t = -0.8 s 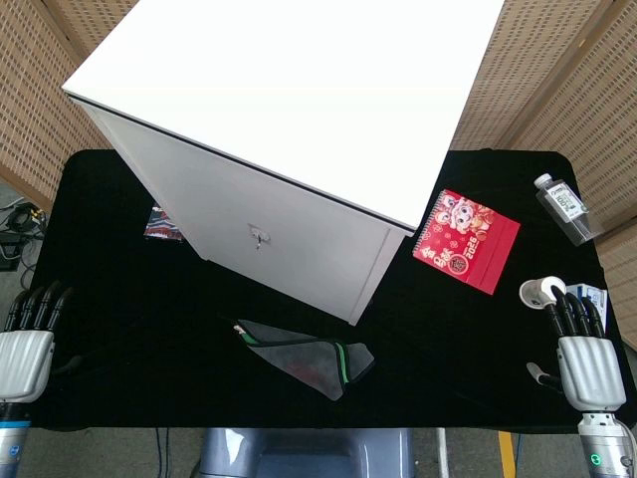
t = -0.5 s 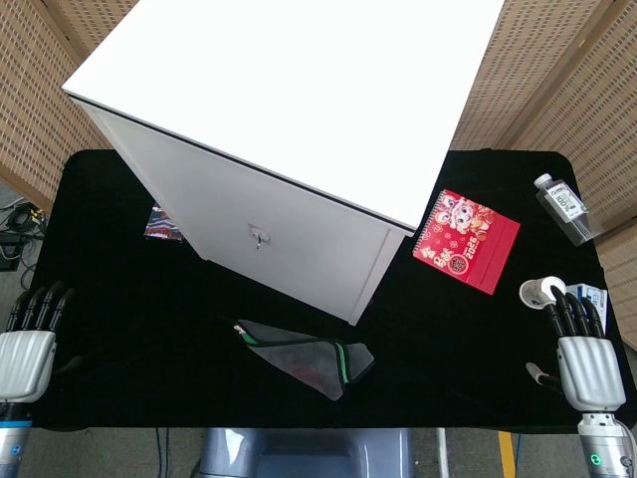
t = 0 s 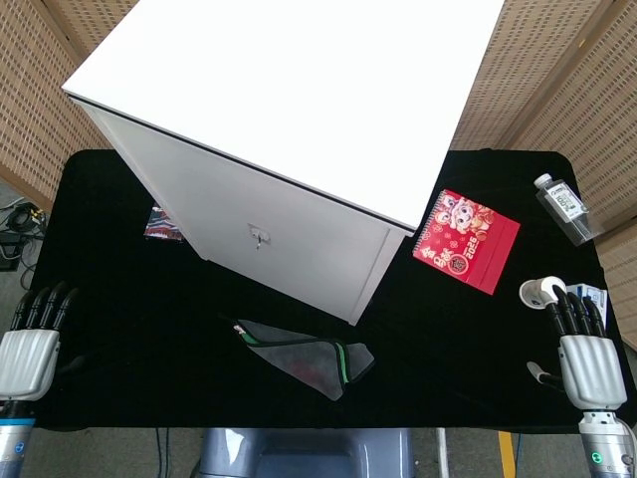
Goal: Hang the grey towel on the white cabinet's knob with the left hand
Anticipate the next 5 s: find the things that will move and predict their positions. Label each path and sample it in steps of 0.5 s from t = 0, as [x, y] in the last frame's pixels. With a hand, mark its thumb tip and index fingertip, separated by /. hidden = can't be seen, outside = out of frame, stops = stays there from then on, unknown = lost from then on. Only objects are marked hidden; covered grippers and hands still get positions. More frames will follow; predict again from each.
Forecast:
grey towel: [307, 356] [307, 356] [307, 356] [307, 356] [307, 356] [306, 356] [303, 355] [292, 352] [267, 345] [268, 328] [274, 322]
left hand: [87, 356]/[78, 289] [99, 355]/[91, 293] [161, 351]/[173, 304] [225, 344]/[235, 313] [239, 340]/[250, 321] [250, 337]/[261, 327] [246, 331]/[252, 317] [234, 316]/[226, 292] [225, 302]/[212, 288] [241, 293]/[232, 279] [251, 285]/[243, 273]

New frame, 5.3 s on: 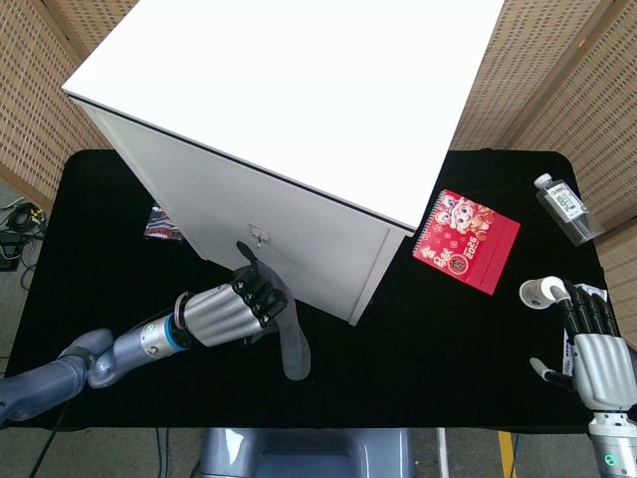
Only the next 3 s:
left hand: [257, 280]/[249, 269] [266, 281]/[257, 270] [268, 283]/[259, 272] [264, 274]/[256, 263] [257, 276]/[248, 263] [239, 287]/[236, 255] [188, 317]/[194, 270]

